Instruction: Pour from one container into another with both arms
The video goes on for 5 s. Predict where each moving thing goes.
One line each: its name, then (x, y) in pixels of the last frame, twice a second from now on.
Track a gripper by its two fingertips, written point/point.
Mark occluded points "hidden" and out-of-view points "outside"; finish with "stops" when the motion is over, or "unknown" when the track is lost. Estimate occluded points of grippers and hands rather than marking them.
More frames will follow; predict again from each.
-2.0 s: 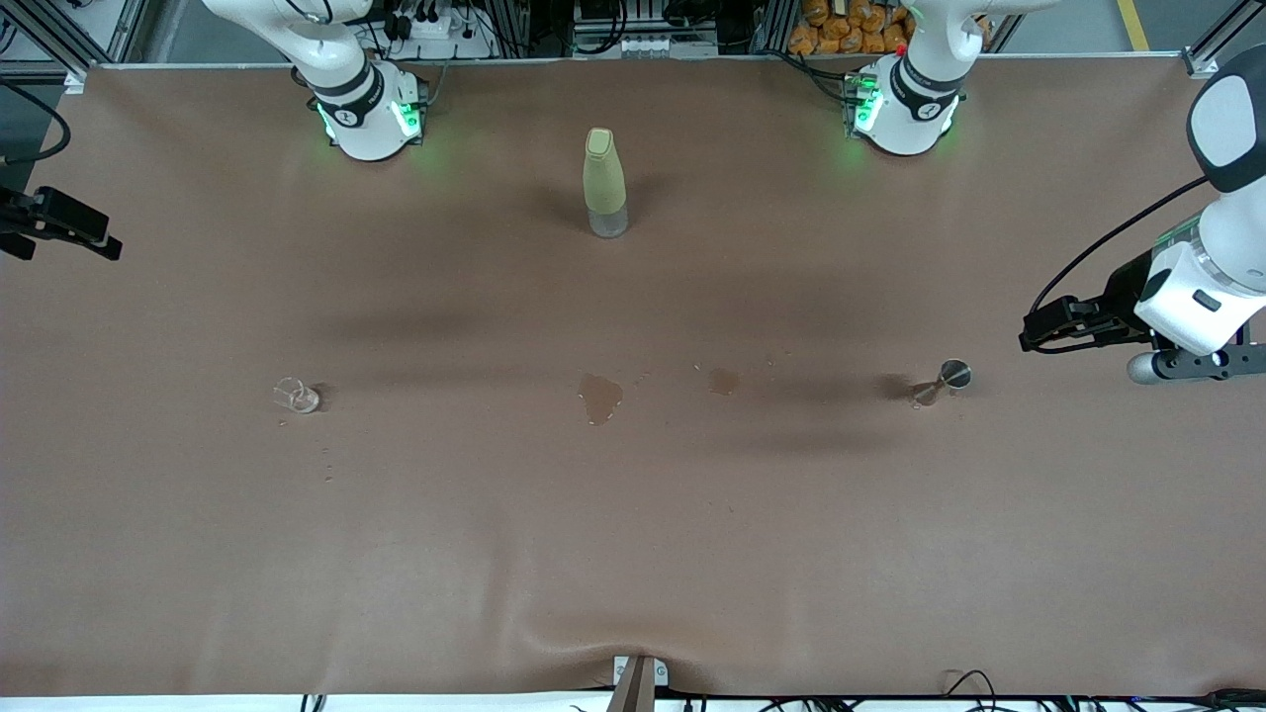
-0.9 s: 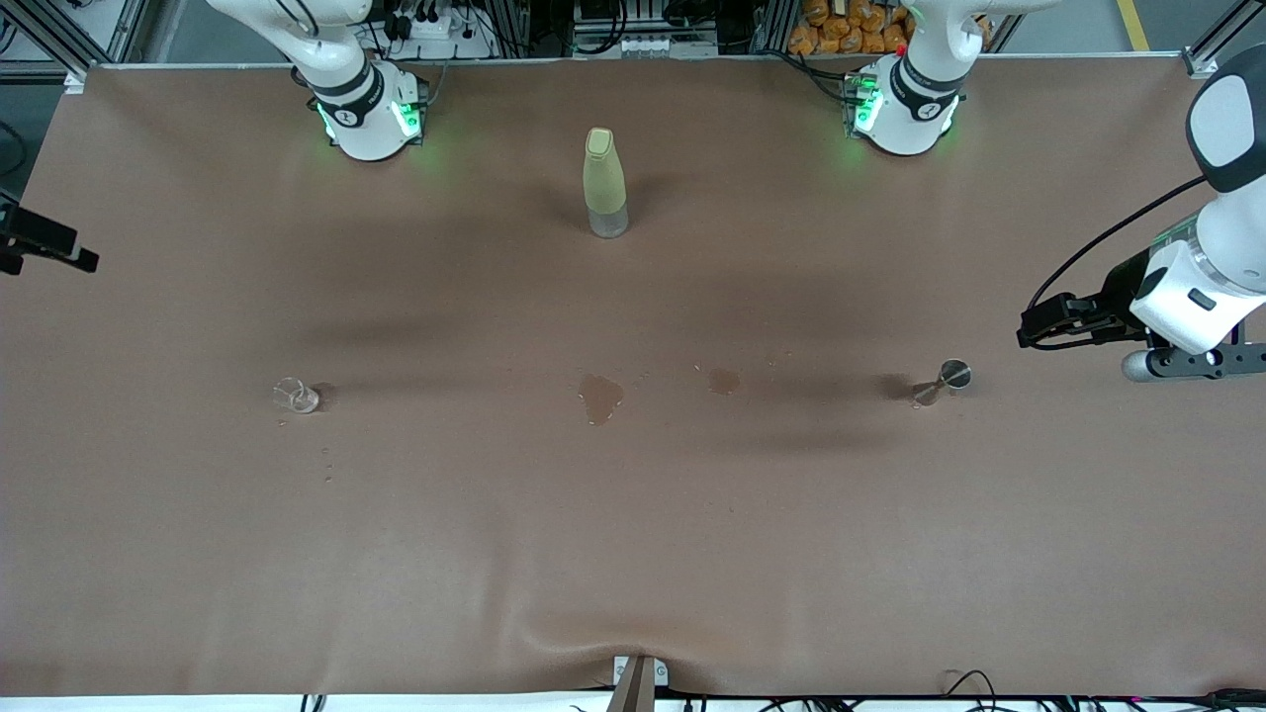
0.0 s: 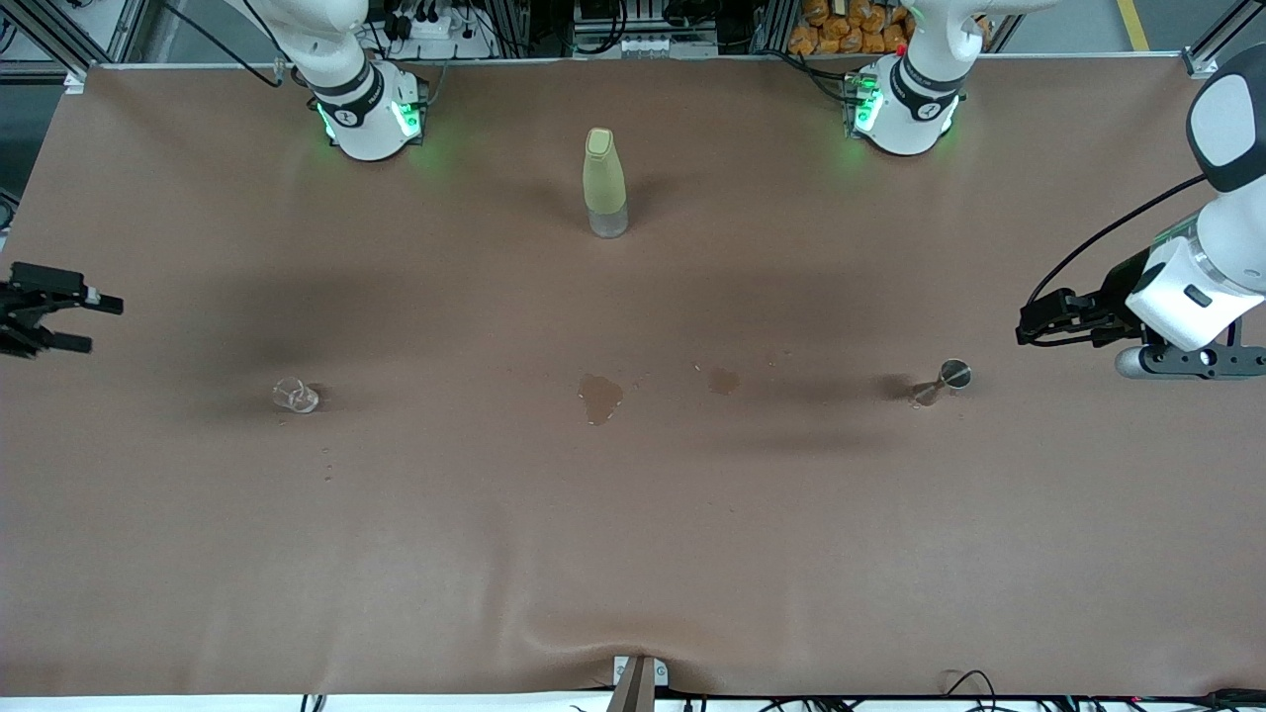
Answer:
robot's left gripper: (1021, 339)/(1090, 341) (1017, 329)/(1084, 351) (1053, 314)/(1103, 365) (1073, 316)/(1099, 380) (1041, 325)/(1047, 388) (1010, 334)/(1012, 391) (986, 340)/(986, 394) (961, 350)/(963, 403) (941, 359)/(947, 411) (928, 366)/(932, 409) (932, 369)/(936, 407)
robot's right gripper: (89, 342)/(119, 306) (167, 365)/(176, 309) (208, 372)/(216, 313) (227, 392)/(242, 338) (231, 400)/(246, 350) (244, 404)/(258, 355) (266, 412)/(280, 363) (272, 418)/(287, 370) (282, 418)/(295, 370) (294, 411)/(303, 377) (298, 406)/(304, 380)

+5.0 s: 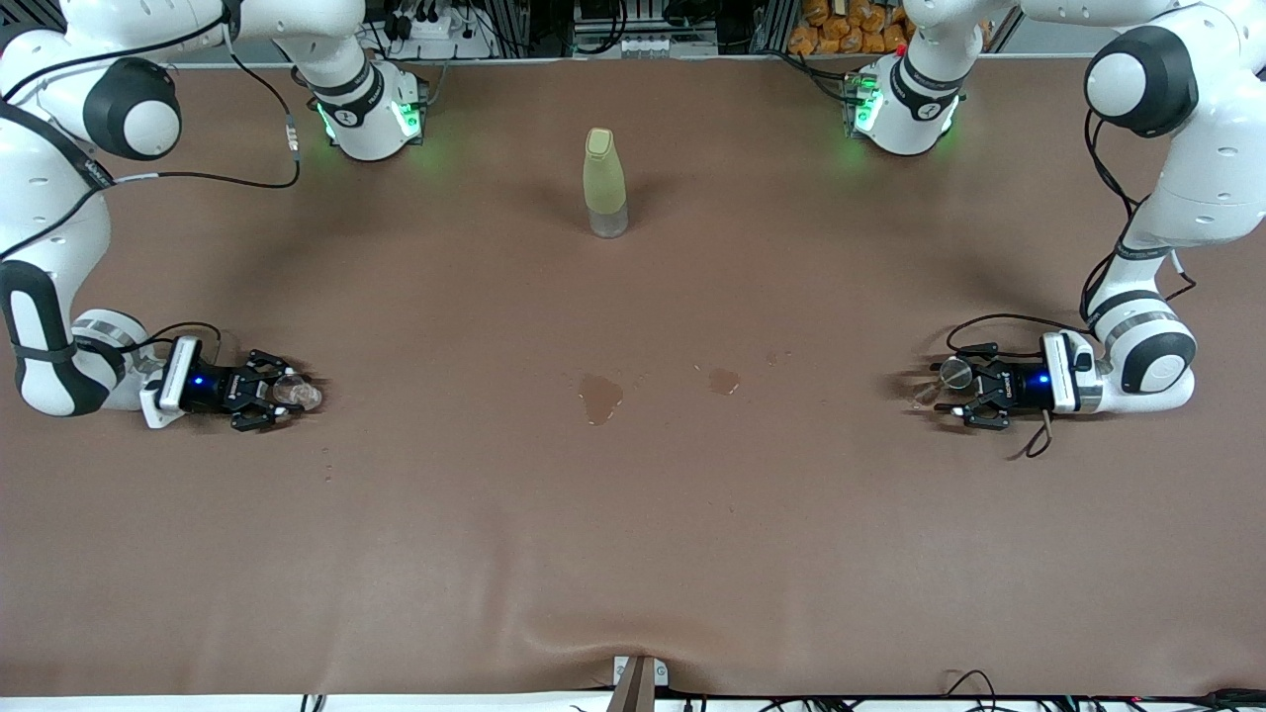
small clear glass beaker: (299, 398) (326, 403) (380, 426) (425, 434) (407, 406) (439, 359) (499, 344) (560, 329) (621, 315) (602, 327) (584, 340)
metal hourglass-shaped jigger: (942, 384) (942, 384) (945, 393) (933, 400) (891, 411) (816, 415) (743, 405) (670, 394) (597, 384) (586, 379) (576, 374)
robot's left gripper: (932, 369)/(937, 407) (931, 377)/(934, 400) (934, 391)/(936, 402) (923, 401)/(924, 413) (884, 410)/(884, 423) (809, 415)/(809, 428) (705, 404)/(705, 417) (630, 388)/(630, 400) (593, 381)/(594, 393) (572, 380)/(573, 392) (556, 372)/(557, 384)
robot's right gripper: (298, 405)/(304, 379) (326, 410)/(329, 382) (387, 440)/(388, 410) (436, 447)/(436, 416) (416, 426)/(417, 393) (451, 372)/(453, 338) (497, 362)/(500, 328) (581, 350)/(589, 317) (633, 331)/(645, 299) (611, 345)/(623, 313) (589, 357)/(599, 325)

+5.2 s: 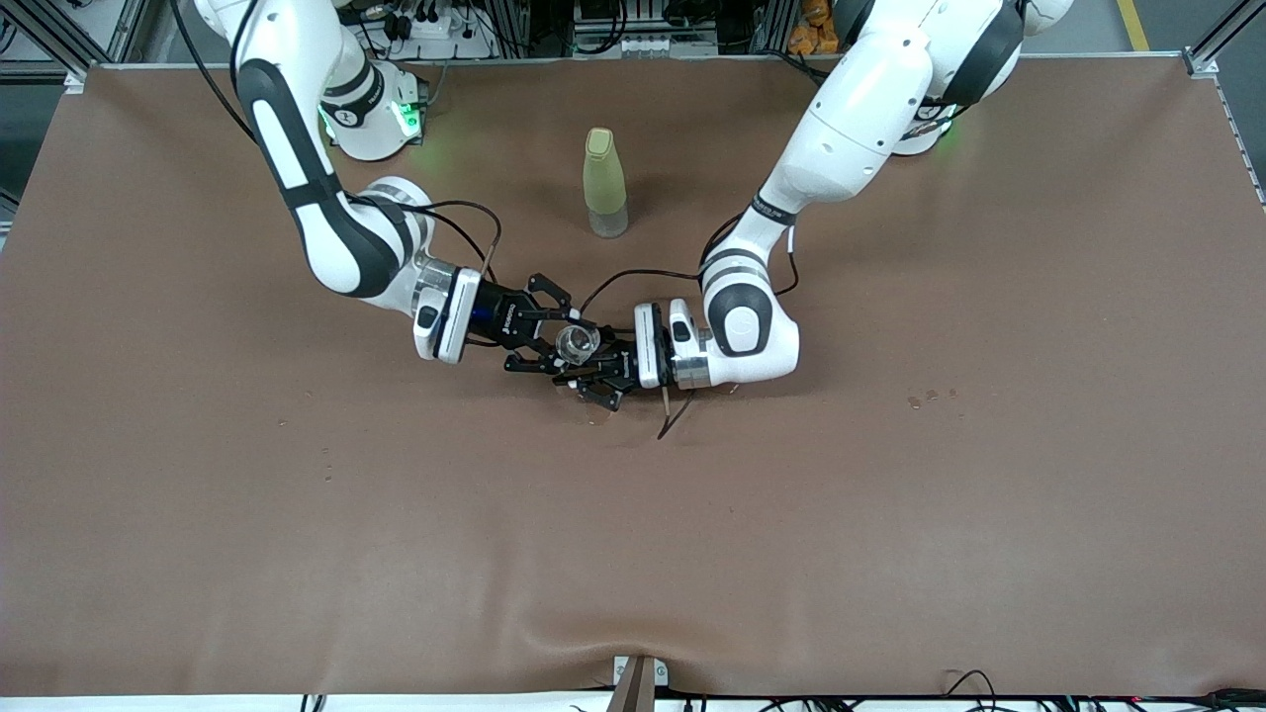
robot's right gripper: (589, 358)/(599, 327) (592, 355)/(600, 324) (578, 356)/(585, 329) (578, 350)/(583, 328) (573, 348)/(577, 328) (570, 350)/(574, 332) stops

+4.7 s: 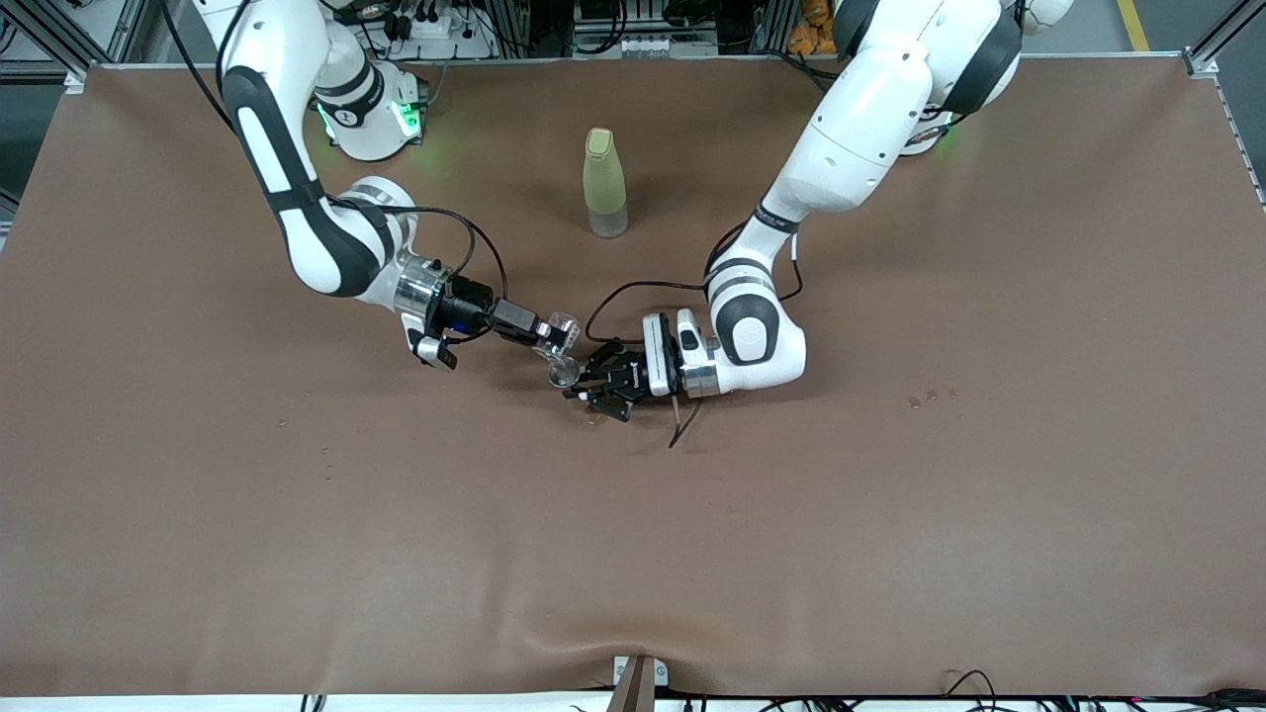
small clear glass beaker: (558, 338) (560, 340) (561, 341) (562, 342) (503, 350) (434, 359) (361, 367) (297, 376) (279, 379) stops
metal hourglass-shaped jigger: (566, 382) (566, 382) (566, 382) (566, 382) (598, 395) (635, 410) (718, 406) (826, 395) (920, 386) (968, 382) (974, 382)
robot's left gripper: (561, 381)/(561, 393) (561, 381)/(561, 393) (561, 382)/(562, 393) (561, 382)/(561, 394) (562, 385)/(563, 397) (608, 414)/(609, 426) (713, 409)/(714, 421) (813, 397)/(814, 409) (915, 387)/(918, 399) (961, 381)/(965, 393) (963, 383)/(967, 394)
robot's right gripper: (570, 346)/(570, 339) (571, 346)/(570, 340) (572, 346)/(571, 342) (574, 348)/(572, 345) (545, 360)/(547, 353) (462, 374)/(463, 354) (357, 371)/(359, 341) (308, 386)/(312, 356) (268, 394)/(274, 366) (290, 395)/(294, 368) (277, 400)/(283, 354)

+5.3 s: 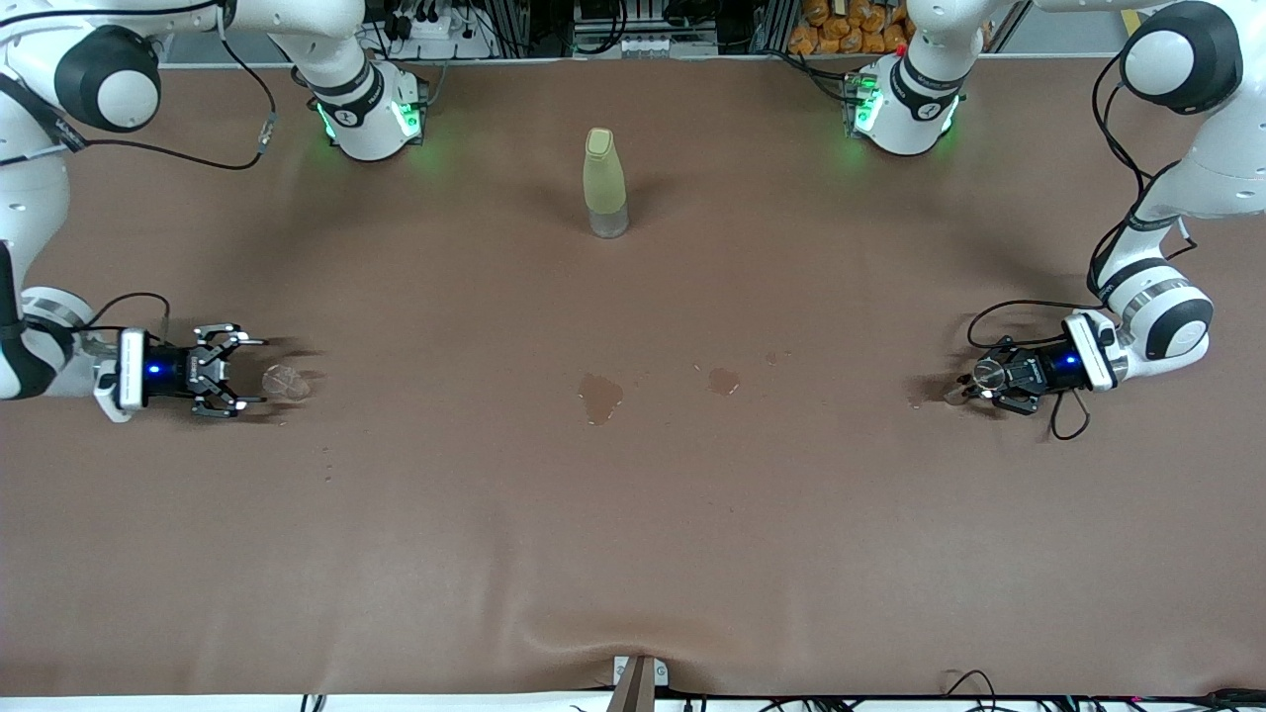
robot's left gripper: (961, 383)/(965, 394) (960, 375)/(969, 400) (989, 355)/(1004, 404) (1047, 353)/(1061, 404) (1147, 331)/(1164, 391) (1181, 317)/(1201, 380) (1148, 322)/(1167, 374) (1122, 340)/(1158, 362) (1093, 354)/(1143, 348) (1057, 351)/(1114, 333) (1080, 290)/(1142, 276)
robot's right gripper: (259, 396)/(261, 343) (210, 393)/(207, 337) (110, 379)/(127, 323) (125, 387)/(162, 342) (127, 347)/(192, 332) (84, 310)/(160, 297) (50, 277)/(131, 270) (53, 275)/(133, 271) (29, 286)/(109, 285) (42, 283)/(122, 281) (37, 281)/(118, 280)

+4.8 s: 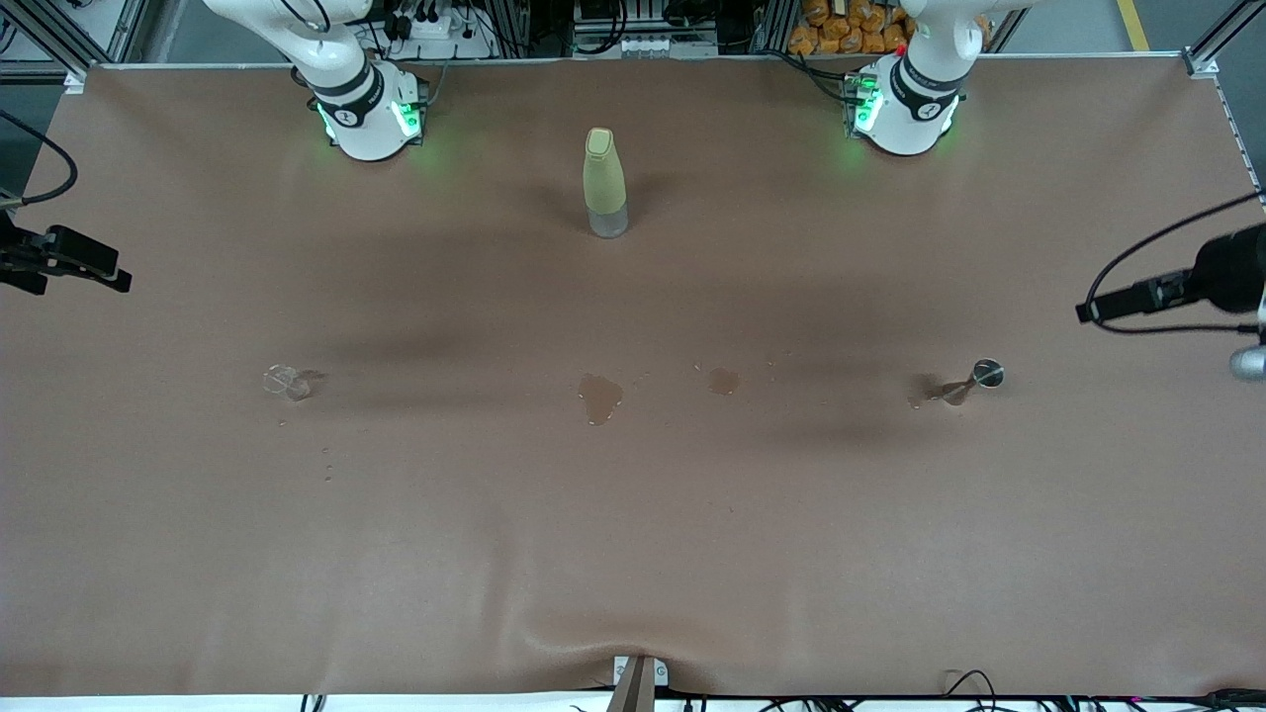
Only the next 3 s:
robot's left gripper: (1081, 316)/(1141, 299) (1066, 274)/(1130, 262) (1066, 257)/(1131, 246) (1057, 261)/(1120, 249) (1052, 265)/(1118, 256) (1048, 270)/(1113, 261) (1070, 298)/(1141, 287)

